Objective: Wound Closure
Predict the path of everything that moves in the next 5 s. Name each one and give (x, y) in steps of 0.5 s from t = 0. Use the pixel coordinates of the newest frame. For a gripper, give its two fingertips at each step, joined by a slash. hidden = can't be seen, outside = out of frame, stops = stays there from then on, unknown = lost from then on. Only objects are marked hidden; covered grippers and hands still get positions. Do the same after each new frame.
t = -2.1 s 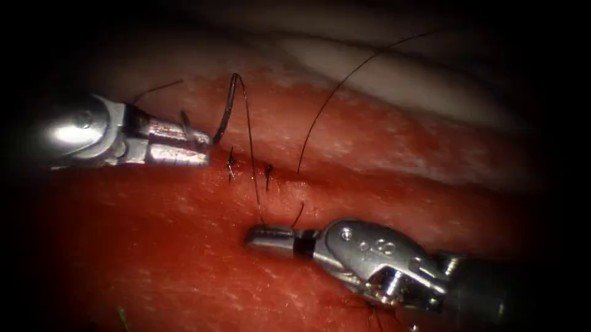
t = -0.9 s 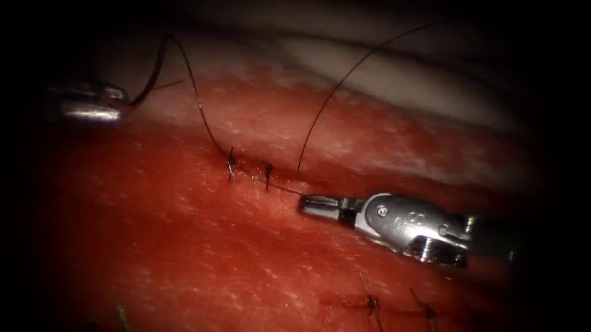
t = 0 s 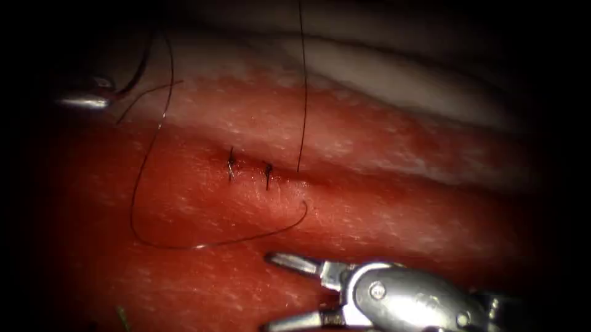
curved suture needle: (127, 72) (103, 60) (107, 63) (110, 63) (112, 64) (114, 64) (115, 65) (115, 65) (115, 65) (115, 65) (107, 106)
long black suture thread: (222, 152) (212, 140) (212, 138) (211, 137) (210, 144) (208, 163) (205, 155) (210, 130) (208, 150) (213, 179) (223, 166)
left gripper: (114, 85)/(107, 103) (81, 71)/(78, 84) (92, 73)/(90, 87) (95, 74)/(92, 88) (97, 75)/(94, 89) (98, 76)/(95, 90) (99, 76)/(96, 89) (99, 76)/(96, 89) (101, 76)/(98, 89) (102, 76)/(99, 89) outside
right gripper: (266, 257)/(260, 329) (307, 186)/(299, 243) (295, 229)/(292, 239) (316, 199)/(308, 240) (309, 209)/(301, 257) (261, 276)/(258, 299) (273, 243)/(271, 311) (294, 206)/(292, 226) (274, 257)/(272, 267) outside outside

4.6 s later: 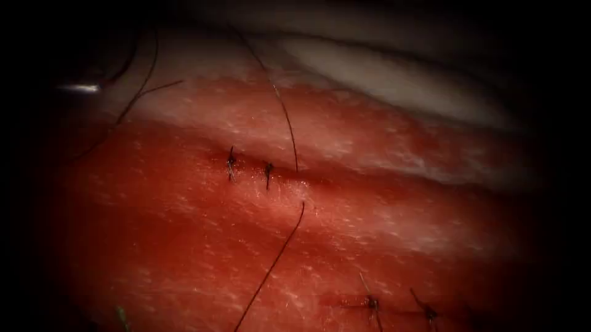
curved suture needle: (115, 65) (104, 116) (93, 167) (82, 219) hidden hidden hidden (39, 272) hidden hidden hidden
long black suture thread: (214, 184) (225, 161) (236, 138) (248, 115) (259, 136) (264, 160) (246, 200) (264, 132) (270, 130) (270, 150) (279, 122)
left gripper: (102, 76)/(99, 89) outside outside outside outside (193, 164)/(184, 233) (235, 283)/(219, 316) (222, 132)/(214, 241) (222, 79)/(211, 186) (229, 68)/(210, 145) (211, 78)/(194, 140)
right gripper: outside outside outside (279, 329)/(277, 331) (287, 328)/(286, 331) (304, 315)/(302, 331) (359, 254)/(345, 325) (349, 247)/(334, 324) (333, 252)/(319, 327) (320, 257)/(307, 329) (318, 263)/(303, 331)

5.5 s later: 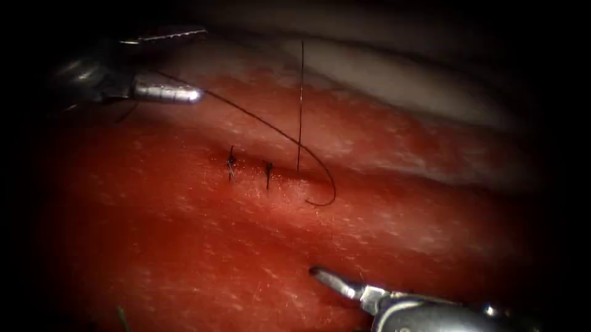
long black suture thread: (279, 127) (275, 132) (272, 161) (270, 180) (277, 164) (286, 153) (298, 156) (299, 156) (298, 157) (288, 155) (328, 143)
left gripper: (208, 32)/(201, 95) (203, 82)/(199, 108) (244, 144)/(242, 160) (274, 180)/(270, 194) (253, 151)/(241, 186) (233, 122)/(216, 176) (218, 98)/(201, 155) (205, 115)/(197, 139) (208, 123)/(205, 136) (205, 105)/(202, 118) (226, 112)/(223, 123)
right gripper: (310, 270)/(297, 331) (307, 272)/(295, 331) (330, 205)/(319, 250) (277, 143)/(261, 192) (318, 154)/(310, 182) (356, 165)/(354, 176) (382, 174)/(380, 184) (383, 180)/(381, 190) (380, 185)/(378, 194) (368, 206)/(365, 216) (392, 157)/(380, 239)

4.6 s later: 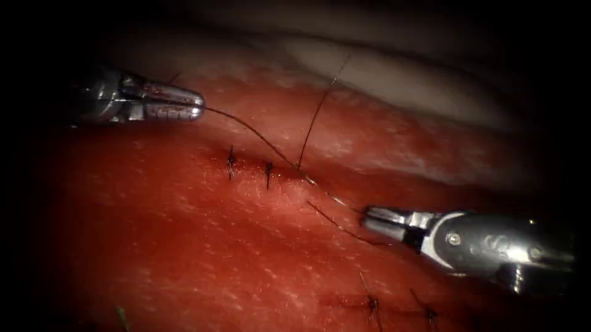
curved suture needle: hidden hidden (53, 258) (52, 256) (56, 252) (59, 249) (62, 246) (62, 246) (65, 248) stops
long black suture thread: (286, 154) (330, 146) (337, 154) (334, 147) (316, 151) (301, 165) (302, 174) (306, 143) (296, 147) (294, 164) (297, 173)
left gripper: (204, 101)/(201, 113) (225, 117)/(222, 128) (224, 131)/(221, 143) (249, 111)/(247, 123) (286, 131)/(284, 140) (301, 167)/(300, 177) (309, 168)/(307, 178) (320, 92)/(317, 102) (310, 116)/(309, 125) (301, 162)/(299, 172) (301, 185)/(299, 194)
right gripper: (365, 211)/(362, 221) (403, 139)/(393, 206) (424, 82)/(423, 89) (338, 138)/(337, 146) (316, 149)/(315, 158) (307, 130)/(304, 146) (294, 125)/(284, 170) (282, 142)/(275, 194) (293, 137)/(284, 189) (315, 122)/(299, 168) (322, 115)/(298, 145)

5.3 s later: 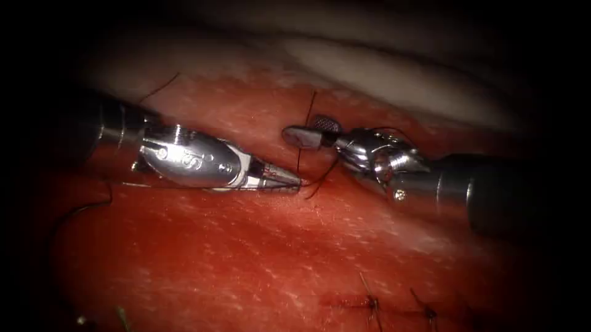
curved suture needle: (67, 249) (67, 249) (67, 249) (67, 248) (67, 247) (76, 230) (78, 199) (82, 179) (90, 145) (93, 131) (79, 127)
long black suture thread: (295, 170) (295, 168) (290, 160) (279, 128) (305, 131) (306, 129) (309, 121) (309, 127) (311, 133) (310, 138) (305, 150)
left gripper: (302, 181)/(299, 189) (302, 179)/(299, 188) (289, 166)/(287, 174) (264, 70)/(262, 78) outside outside outside outside outside outside outside
right gripper: (312, 119)/(283, 134) (311, 115)/(282, 125) (291, 116)/(288, 121) (285, 134)/(283, 138) (298, 161)/(295, 166) (298, 172)/(295, 178) (299, 187)/(296, 192) (286, 211)/(282, 218) (279, 235)/(275, 242) (270, 255)/(265, 262) (288, 241)/(269, 277)

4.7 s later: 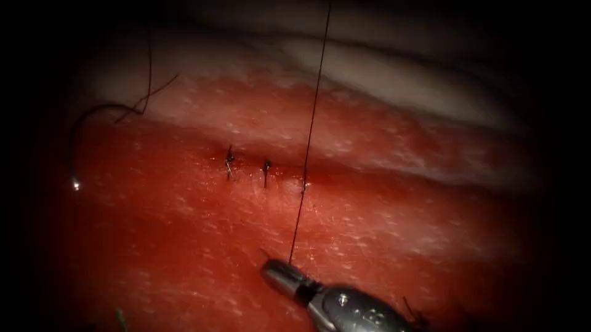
curved suture needle: (93, 132) (70, 124) hidden hidden hidden hidden hidden hidden hidden hidden hidden
long black suture thread: (309, 140) (302, 157) (302, 157) (301, 158) (301, 151) (302, 151) (300, 161) (294, 168) (295, 177) (296, 180) (296, 183)
left gripper: outside outside outside (265, 134)/(262, 143) (270, 116)/(268, 126) (273, 126)/(270, 136) (279, 148)/(276, 157) (291, 135)/(288, 145) (288, 147)/(285, 157) (282, 154)/(280, 163) (278, 159)/(275, 168)
right gripper: (266, 262)/(261, 269) (302, 228)/(273, 282) (300, 168)/(283, 201) (299, 109)/(293, 120) (299, 132)/(296, 140) (301, 139)/(298, 147) (303, 116)/(301, 125) (298, 157)/(305, 173) (293, 216)/(314, 239) (291, 243)/(317, 263) (290, 265)/(319, 282)

